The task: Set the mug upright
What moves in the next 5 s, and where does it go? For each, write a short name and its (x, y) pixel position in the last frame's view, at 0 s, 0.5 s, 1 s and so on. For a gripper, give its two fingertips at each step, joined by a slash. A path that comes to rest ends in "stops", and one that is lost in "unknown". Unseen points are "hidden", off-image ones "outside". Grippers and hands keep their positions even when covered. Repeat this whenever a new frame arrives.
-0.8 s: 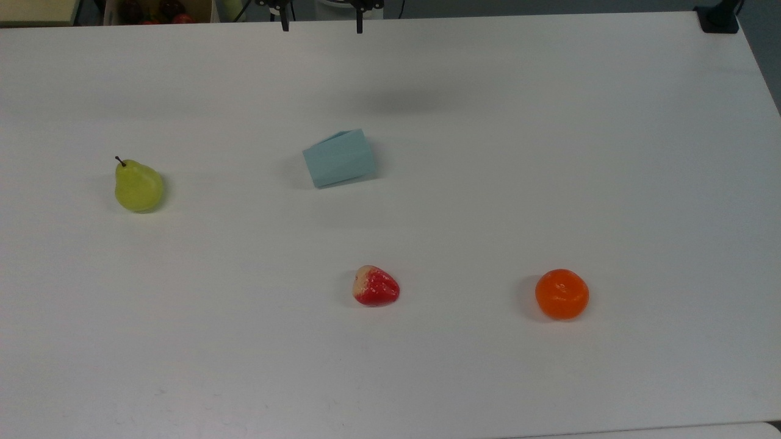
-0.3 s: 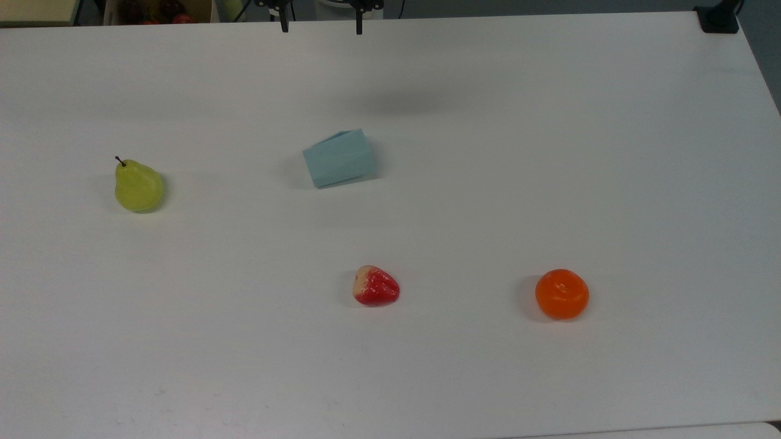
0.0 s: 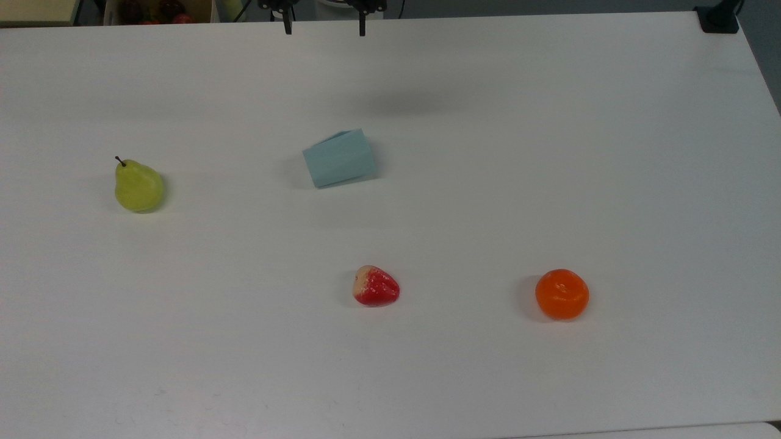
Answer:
teal hexagonal mug: (340, 159) (340, 159) (340, 159) (340, 159) (337, 159) (331, 143) (351, 128) (397, 138) (417, 153) stops
gripper: (292, 31)/(358, 33) (335, 59)/(391, 69) (359, 102)/(398, 118) (341, 138)/(372, 155) (328, 148)/(340, 154) (317, 133)/(321, 134) (318, 106)/(323, 107) (375, 137)/(380, 136) (391, 162)/(397, 159) (373, 156)/(405, 142) (308, 89)/(370, 78)

